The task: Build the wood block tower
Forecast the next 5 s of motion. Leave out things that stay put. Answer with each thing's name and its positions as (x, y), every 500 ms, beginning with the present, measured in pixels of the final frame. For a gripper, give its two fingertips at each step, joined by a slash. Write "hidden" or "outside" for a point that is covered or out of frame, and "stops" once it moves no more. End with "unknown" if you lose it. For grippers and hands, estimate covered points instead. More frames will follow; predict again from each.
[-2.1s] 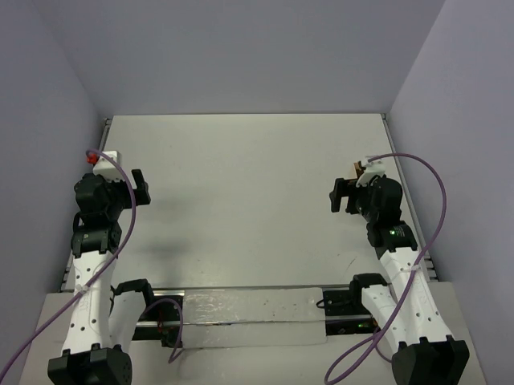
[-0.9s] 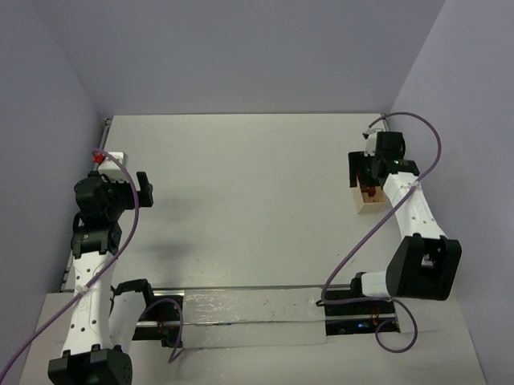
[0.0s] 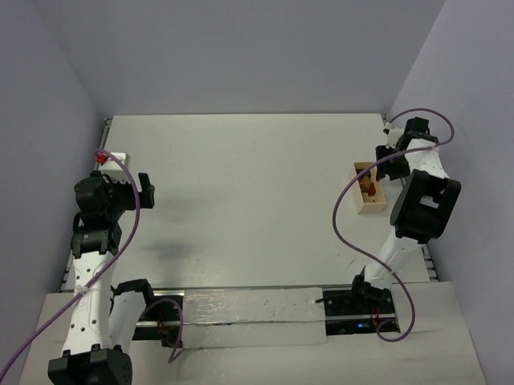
light wooden box: (368, 188) (370, 187) (370, 187) (362, 180) (329, 158) (286, 158) (278, 169) (262, 188) (251, 188) (239, 187) (241, 184)
light wooden cube: (365, 181) (367, 181) (367, 181) (359, 174) (334, 152) hidden hidden hidden hidden hidden hidden
light wooden cube: (366, 198) (369, 197) (369, 197) (361, 191) (338, 172) hidden hidden hidden hidden hidden hidden
light wooden cube: (373, 199) (376, 198) (376, 198) (368, 191) (346, 169) hidden hidden hidden hidden hidden hidden
light wooden cube: (364, 186) (366, 185) (366, 185) (358, 178) (333, 156) hidden hidden hidden hidden hidden hidden
red-brown triangular block: (371, 189) (373, 189) (373, 189) (366, 182) (342, 160) hidden hidden hidden hidden hidden hidden
dark brown rectangular block: (363, 174) (365, 173) (365, 173) (356, 165) (328, 142) hidden hidden hidden hidden hidden hidden
robot's left gripper: (123, 184)/(153, 186) (124, 185)/(153, 187) (124, 185)/(153, 187) (124, 185)/(153, 187) (123, 185)/(152, 186) (113, 188)/(143, 185) (109, 189)/(139, 185) stops
robot's right gripper: (377, 179)/(390, 179) (378, 182)/(384, 182) (376, 182)/(379, 182) (374, 181)/(374, 181) (332, 141)/(332, 141) (295, 153)/(295, 153) (275, 161)/(275, 161) (257, 182)/(257, 182) (244, 184)/(244, 184) (229, 184)/(229, 184) (232, 180)/(232, 180)

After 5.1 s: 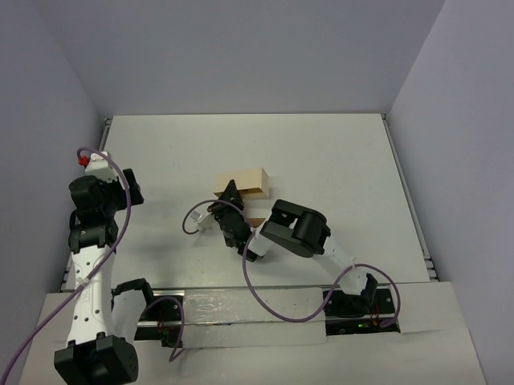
light wooden box: (242, 184) (235, 184) (238, 180) (260, 150) (263, 160) (272, 178) (302, 188) (371, 169) (377, 174) (377, 178) (376, 180)
light wooden cube: hidden hidden (242, 193) hidden hidden hidden (245, 206) stops
light wooden cube: hidden hidden hidden (218, 189) (210, 181) (207, 177) stops
robot's left gripper: (108, 191)/(137, 186) (108, 191)/(137, 186) (107, 191)/(137, 186) (107, 192)/(137, 186) (109, 191)/(139, 186) (112, 191)/(141, 186) (117, 189)/(146, 188) (120, 189)/(149, 189) stops
robot's right gripper: (231, 180)/(231, 180) (226, 175)/(226, 175) (228, 175)/(228, 175) (252, 143)/(252, 143) (262, 152)/(262, 152) (263, 170)/(263, 170) (313, 174)/(313, 174) (379, 161)/(379, 161) (385, 172)/(385, 172) (382, 175)/(387, 175) (373, 175)/(393, 174)

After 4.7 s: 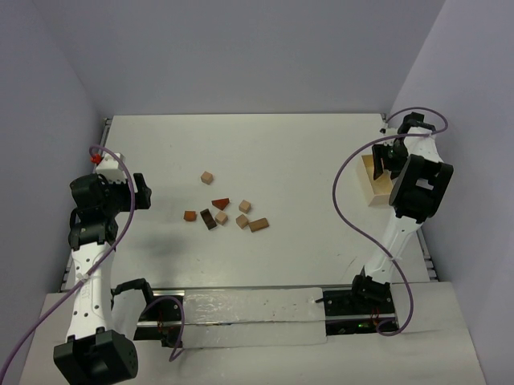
light wooden cube: (245, 206) (245, 206) (245, 206) (245, 206) (245, 206) (245, 206) (245, 206) (245, 207) (246, 211) (247, 215) (247, 217)
robot's left gripper: (121, 190)/(150, 190) (121, 190)/(150, 190) (127, 187)/(155, 189) (136, 187)/(162, 193) stops
robot's right gripper: (375, 179)/(391, 178) (377, 159)/(399, 158) (317, 156)/(340, 142) (260, 207)/(274, 185) (245, 220)/(256, 198) (237, 211)/(246, 197) (240, 204)/(246, 195) (242, 206)/(246, 201) (245, 210)/(247, 206) (246, 214)/(249, 211) (246, 215)/(249, 212)

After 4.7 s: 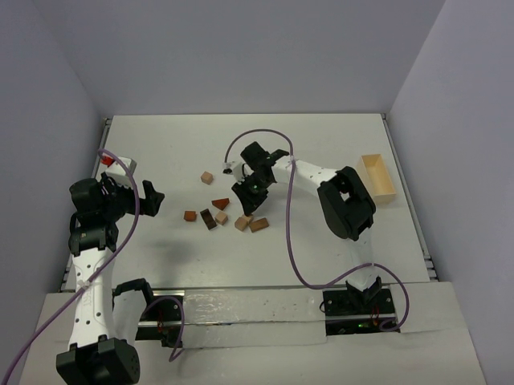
light wooden cube: (247, 217) (247, 218) (247, 219) (247, 219) (247, 219) (247, 219) (247, 220) (247, 221) (252, 214) (258, 201) (258, 195)
light wooden cube: (241, 224) (241, 225) (240, 225) (240, 225) (240, 225) (240, 225) (240, 226) (240, 226) (245, 218) (250, 204) (249, 197)
robot's right gripper: (246, 215)/(249, 212) (246, 215)/(249, 212) (245, 220)/(253, 212) (242, 213)/(261, 200) (234, 228)/(254, 212) (238, 232)/(257, 216) (235, 232)/(253, 219) (237, 231)/(252, 220) (238, 229)/(253, 219) (253, 193)/(270, 189) (246, 200)/(264, 199)

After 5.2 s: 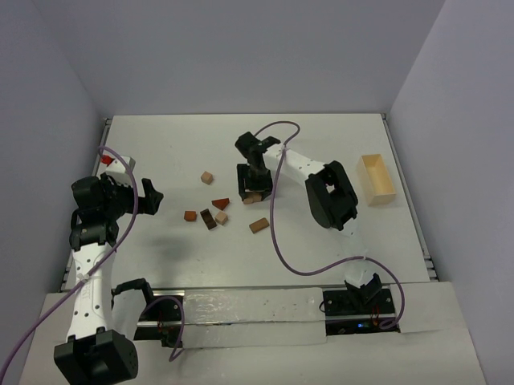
robot's right gripper: (243, 200)/(261, 200) (240, 200)/(257, 200) (237, 201)/(259, 200) (234, 195)/(259, 192) (236, 186)/(257, 172) (241, 185)/(253, 165) (244, 191)/(248, 172) (250, 197)/(249, 179) (252, 203)/(249, 186) (252, 208)/(250, 192) (248, 206)/(246, 193)

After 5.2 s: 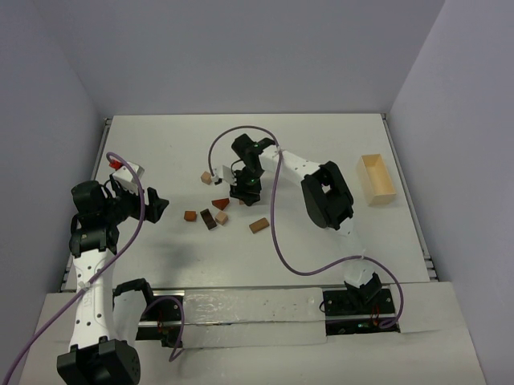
robot's left gripper: (145, 190)/(168, 200) (145, 190)/(168, 200) (144, 190)/(167, 200) (144, 190)/(167, 200) (144, 190)/(167, 200) (144, 190)/(167, 200) (144, 190)/(167, 200) (145, 191)/(168, 201) (171, 186)/(189, 202) (186, 191)/(199, 207) (184, 203)/(188, 218)
robot's right gripper: (248, 206)/(246, 194) (247, 204)/(246, 195) (247, 204)/(246, 195) (247, 203)/(246, 195) (247, 203)/(247, 195) (249, 209)/(248, 189) (248, 204)/(248, 182) (256, 167)/(261, 136) (286, 195)/(297, 172) (285, 196)/(296, 174) (283, 198)/(294, 176)

